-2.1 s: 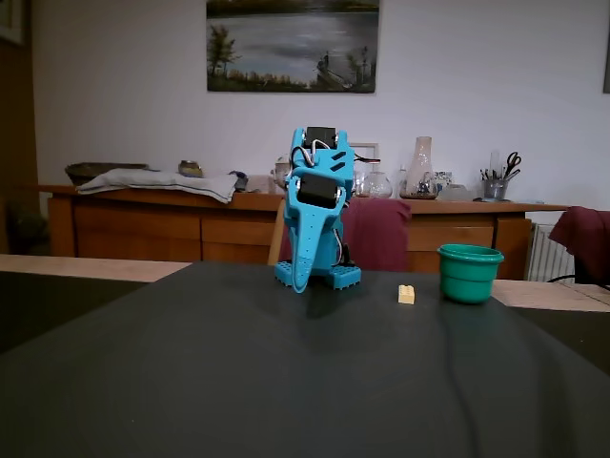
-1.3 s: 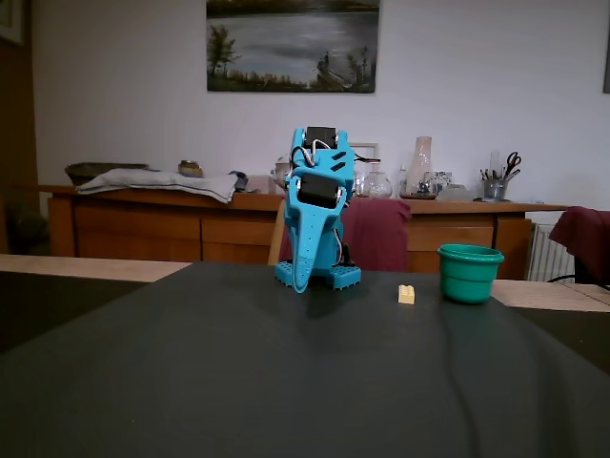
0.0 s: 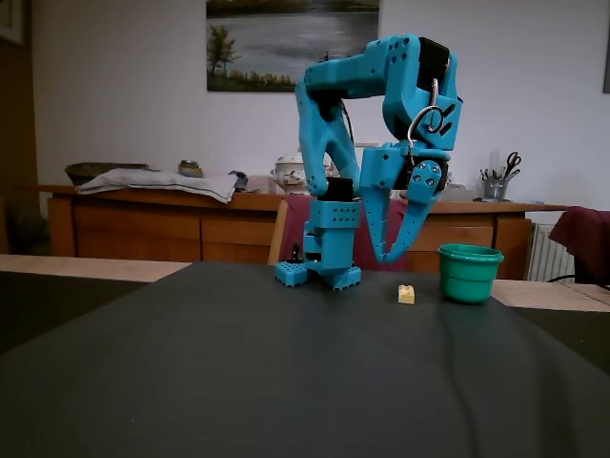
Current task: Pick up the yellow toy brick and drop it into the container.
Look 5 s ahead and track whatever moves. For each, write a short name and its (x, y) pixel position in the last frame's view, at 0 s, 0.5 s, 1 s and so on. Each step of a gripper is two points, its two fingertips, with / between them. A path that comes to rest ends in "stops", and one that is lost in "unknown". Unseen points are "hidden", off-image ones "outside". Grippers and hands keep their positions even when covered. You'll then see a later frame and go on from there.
gripper: (387, 263)/(387, 263) (424, 264)/(424, 264) (405, 288)/(405, 288) (392, 284)/(392, 284) (399, 281)/(399, 281) (396, 287)/(410, 290) (355, 294)/(369, 298) (379, 284)/(394, 289) (399, 283)/(413, 287) (388, 293)/(403, 297) (389, 296)/(401, 299)

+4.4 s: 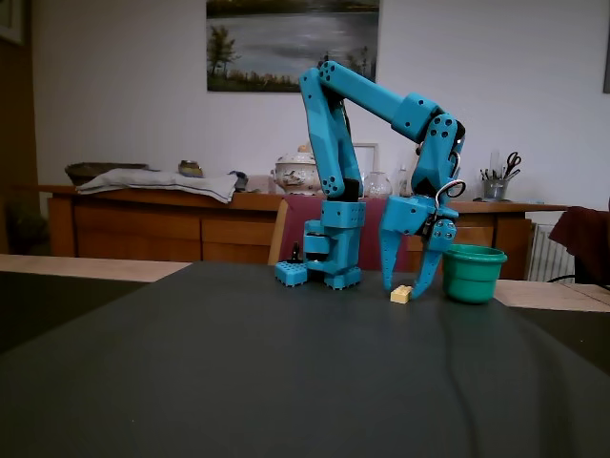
yellow toy brick: (401, 294) (399, 294) (398, 293) (401, 279) (419, 258) (443, 236) (468, 214) (474, 231) (478, 246) hidden hidden
gripper: (391, 292)/(406, 295) (388, 296)/(401, 299) (389, 297)/(396, 298) (399, 283)/(407, 285) (413, 244)/(421, 245) (447, 225)/(454, 225) (459, 217)/(466, 217) (472, 221)/(479, 221) (469, 242)/(479, 241) (466, 244)/(467, 244) (399, 123)/(399, 122)

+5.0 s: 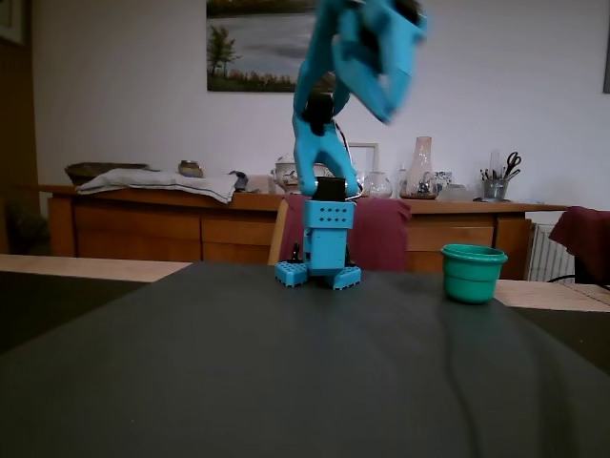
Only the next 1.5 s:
gripper: (399, 123)/(399, 122) (285, 152)/(285, 152) (280, 239)/(280, 239) (297, 286)/(297, 286)

